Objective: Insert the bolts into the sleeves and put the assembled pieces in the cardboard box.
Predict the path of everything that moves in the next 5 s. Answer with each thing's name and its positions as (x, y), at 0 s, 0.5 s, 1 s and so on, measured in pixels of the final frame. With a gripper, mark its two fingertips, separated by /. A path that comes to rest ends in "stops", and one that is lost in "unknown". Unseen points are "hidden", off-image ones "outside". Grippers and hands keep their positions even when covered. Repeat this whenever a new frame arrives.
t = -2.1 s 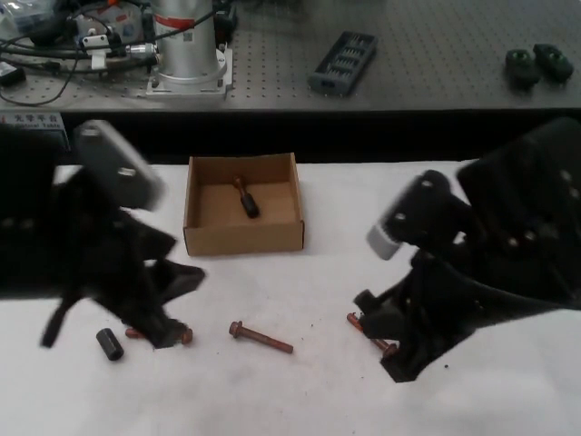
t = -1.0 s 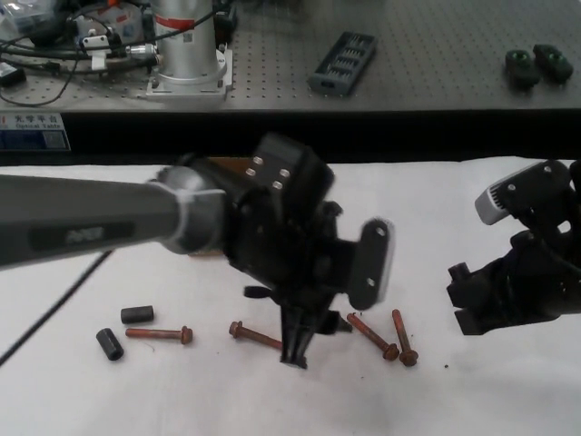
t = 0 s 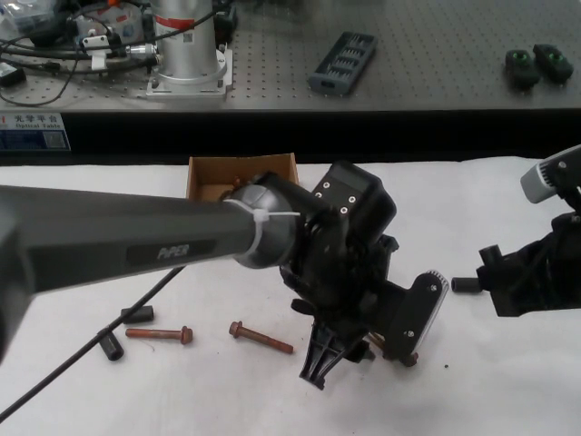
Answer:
rusty bolt: (373, 336) hidden (373, 336) (373, 336) (373, 337) (364, 331) (331, 274) (293, 187) (218, 125) (191, 138) (207, 161)
black sleeve: (494, 262) (490, 269) (492, 279) (492, 279) (495, 273) (491, 273) (475, 269) (423, 256) (328, 252) (287, 254) (276, 259)
left gripper: (372, 357)/(390, 325) (365, 368)/(384, 337) (366, 352)/(381, 325) (368, 349)/(382, 325) (368, 350)/(380, 329) (362, 337)/(366, 328) (333, 282)/(330, 272) (300, 196)/(291, 188) (232, 133)/(223, 124) (208, 147)/(200, 136) (223, 171)/(216, 159)
right gripper: (480, 279)/(491, 263) (477, 287)/(488, 272) (479, 298)/(489, 282) (479, 298)/(489, 282) (481, 292)/(492, 275) (478, 291)/(489, 275) (461, 288)/(471, 272) (409, 276)/(419, 259) (315, 274)/(324, 258) (273, 278)/(282, 261) (263, 284)/(272, 266)

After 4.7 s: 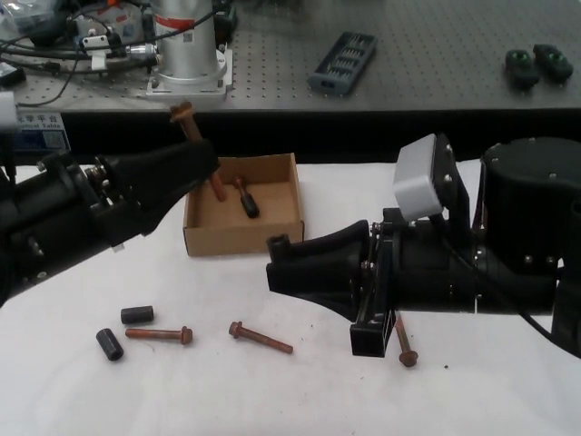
rusty bolt: (198, 151) (213, 168) (220, 178) (229, 190) (239, 203) (239, 206) (239, 203) (244, 215) (247, 219) (260, 196) (275, 168)
black sleeve: (282, 253) (271, 263) (250, 284) (247, 284) (248, 280) (253, 276) (257, 272) (258, 272) (256, 265) (264, 220) (275, 166)
left gripper: (215, 161)/(208, 149) (228, 177)/(221, 166) (233, 188)/(228, 176) (243, 199)/(237, 187) (254, 211)/(248, 199) (254, 211)/(248, 200) (254, 209)/(249, 198) (256, 222)/(252, 210) (260, 230)/(249, 211) (217, 196)/(194, 177) (163, 152)/(126, 134)
right gripper: (269, 277)/(278, 260) (259, 288)/(268, 271) (240, 313)/(248, 293) (237, 313)/(245, 293) (238, 307)/(246, 288) (241, 302)/(250, 284) (245, 296)/(254, 278) (246, 297)/(255, 278) (245, 288)/(254, 271) (252, 236)/(261, 221) (261, 173)/(271, 161)

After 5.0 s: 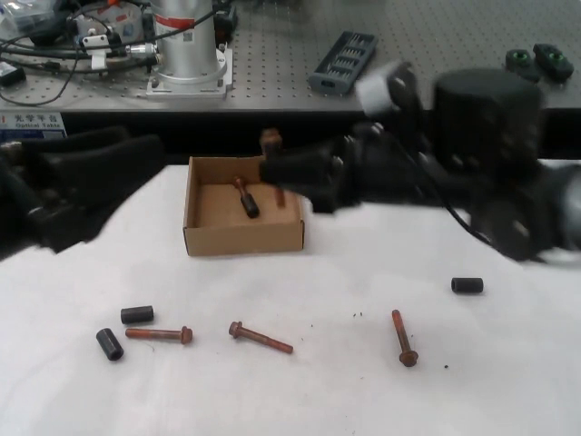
rusty bolt: (275, 168) (243, 137) (251, 184) (279, 197) (274, 198) (268, 198) stops
black sleeve: (275, 166) (242, 134) (250, 179) (280, 192) (275, 192) (268, 192) stops
rusty bolt: (160, 334) (160, 334) (160, 334) (160, 334) (160, 334) (160, 334) (160, 334) (160, 334) (168, 330) (195, 239) (114, 153)
bolt with black sleeve: (246, 198) (246, 198) (244, 199) (214, 205) (208, 206) stops
left gripper: (163, 152)/(126, 134) (65, 215)/(26, 202) (46, 246)/(23, 232) (85, 235)/(52, 211) (140, 241)/(114, 203) (159, 294)/(150, 253) (158, 326)/(157, 290) (158, 358)/(164, 326) (171, 338)/(172, 324) (204, 247)/(198, 235) (122, 159)/(113, 147)
right gripper: (261, 173)/(271, 161) (231, 138)/(241, 129) (235, 173)/(248, 148) (269, 174)/(287, 149) (331, 232)/(358, 207) (377, 283)/(404, 256) (400, 304)/(427, 275) (423, 324)/(449, 294) (423, 314)/(450, 286) (394, 276)/(422, 252) (264, 276)/(283, 252)

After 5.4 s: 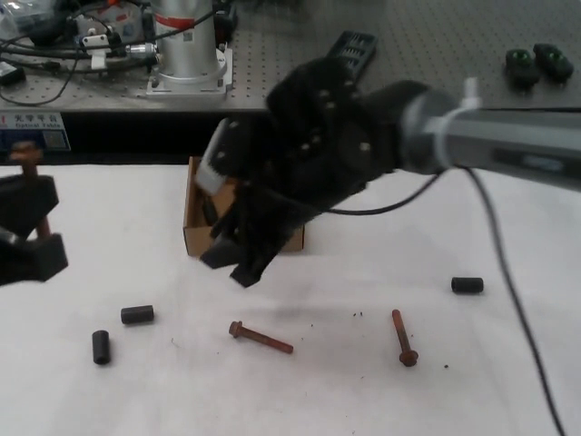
rusty bolt: (35, 193) (17, 233) (16, 241) (14, 248) (0, 251) hidden hidden hidden hidden hidden hidden
black sleeve: (137, 315) (137, 315) (137, 315) (137, 315) (137, 315) (137, 316) (138, 314) (139, 316) (136, 320) (127, 331) (141, 350)
left gripper: (53, 195)/(41, 184) (37, 234)/(26, 223) (37, 242)/(26, 231) (34, 247)/(23, 235) (16, 245)/(5, 234) outside outside outside outside outside outside
right gripper: (203, 261)/(213, 233) (172, 315)/(172, 281) (148, 303)/(148, 267) (125, 326)/(125, 290) (124, 334)/(125, 300) (129, 329)/(130, 301) (147, 318)/(149, 291) (143, 327)/(145, 300) (145, 337)/(147, 310) (131, 347)/(135, 322) (141, 362)/(145, 339)

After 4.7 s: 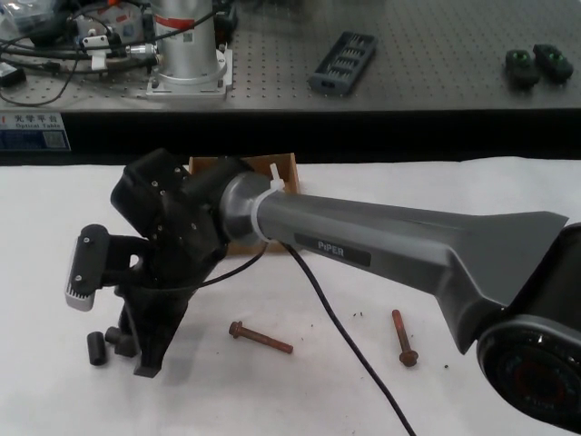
black sleeve: (121, 338) (155, 358) (189, 377) (221, 395) hidden hidden hidden hidden hidden hidden hidden
right gripper: (120, 351)/(124, 328) (155, 370)/(158, 347) (190, 389)/(192, 366) (223, 406)/(225, 384) (223, 406)/(224, 385) (222, 407)/(224, 386) (221, 407)/(223, 387) (220, 408)/(222, 388) (219, 408)/(222, 388) (218, 409)/(221, 389) (208, 387)/(212, 368)

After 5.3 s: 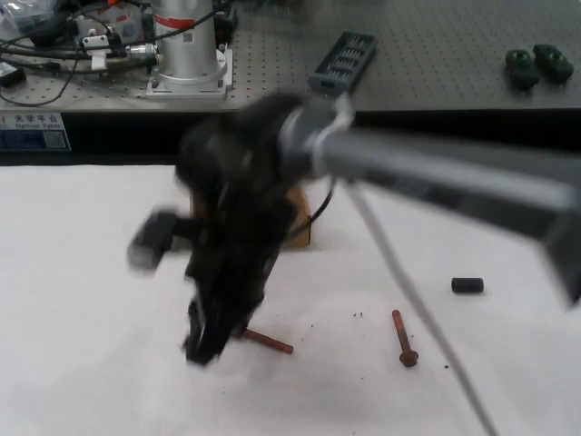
rusty bolt: hidden (77, 155) (174, 133) (240, 133) (258, 164) (264, 178) (268, 187) (269, 191) (269, 190) stops
black sleeve: (197, 343) (261, 249) (270, 240) (278, 236) (284, 237) (285, 245) (269, 265) (266, 267) (272, 261) (281, 252) (282, 255)
left gripper: outside (95, 157)/(85, 143) (191, 136)/(182, 121) (255, 136)/(247, 122) (274, 169)/(267, 156) (280, 183)/(272, 168) (284, 193)/(276, 177) (286, 196)/(277, 180) (285, 194)/(277, 178) (284, 190)/(275, 174) (282, 189)/(275, 173)
right gripper: (194, 353)/(200, 335) (254, 271)/(261, 252) (259, 259)/(267, 242) (264, 253)/(273, 237) (271, 256)/(280, 239) (272, 265)/(280, 246) (258, 287)/(265, 267) (255, 289)/(263, 269) (260, 282)/(268, 263) (268, 273)/(277, 253) (271, 276)/(278, 256)

